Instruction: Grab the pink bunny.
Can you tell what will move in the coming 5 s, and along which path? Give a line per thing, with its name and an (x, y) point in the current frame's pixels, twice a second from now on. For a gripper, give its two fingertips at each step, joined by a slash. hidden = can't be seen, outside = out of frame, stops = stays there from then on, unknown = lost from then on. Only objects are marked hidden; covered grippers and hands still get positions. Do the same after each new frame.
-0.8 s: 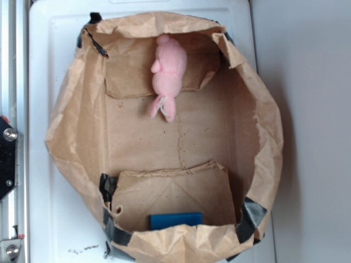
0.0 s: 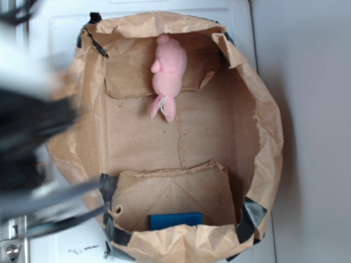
robot's right gripper: (68, 82)/(84, 169) (151, 54)/(189, 114) (158, 59)/(198, 111) (160, 58)/(200, 110) (180, 79)/(220, 117) (179, 103)/(218, 138) (135, 114)/(183, 140) (143, 111)/(192, 134) (136, 110)/(184, 132) (124, 108)/(172, 130) (123, 110)/(171, 132)

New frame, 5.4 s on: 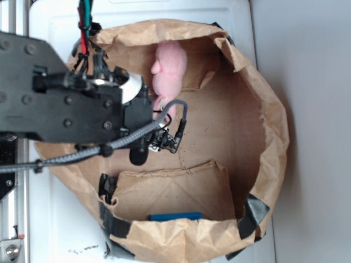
pink plush bunny: (168, 76) (168, 76) (168, 76) (168, 75) (165, 74) (163, 74) (163, 74) (165, 73) (169, 74) (174, 77) (182, 86)
robot's right gripper: (123, 113)/(171, 135) (124, 112)/(172, 134) (179, 90)/(227, 108) (182, 79)/(229, 97) (161, 74)/(208, 91) (148, 80)/(198, 99) (152, 72)/(200, 88) (152, 62)/(199, 76) (159, 64)/(203, 77) (172, 72)/(201, 81) (171, 79)/(200, 89)

